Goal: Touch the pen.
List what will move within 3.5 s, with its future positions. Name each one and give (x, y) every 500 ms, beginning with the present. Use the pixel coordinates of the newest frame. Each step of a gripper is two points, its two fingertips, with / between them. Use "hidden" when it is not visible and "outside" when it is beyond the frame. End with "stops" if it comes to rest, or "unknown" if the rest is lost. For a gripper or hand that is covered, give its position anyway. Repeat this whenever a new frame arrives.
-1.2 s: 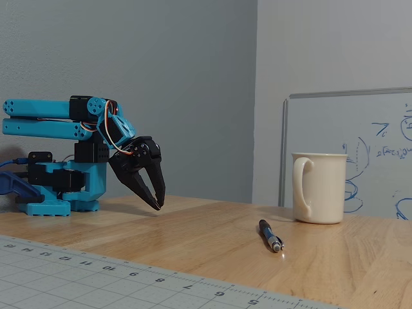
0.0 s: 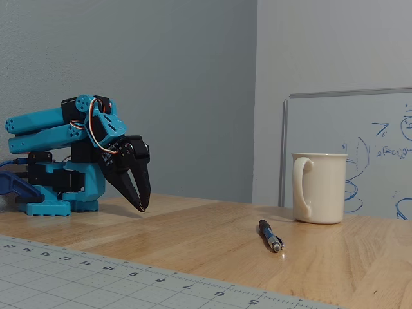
gripper: (145, 210)/(145, 210) (168, 175)/(168, 175) (246, 190)/(247, 190) (266, 209)/(266, 209) (263, 217)/(263, 217) (269, 219)/(269, 219) stops

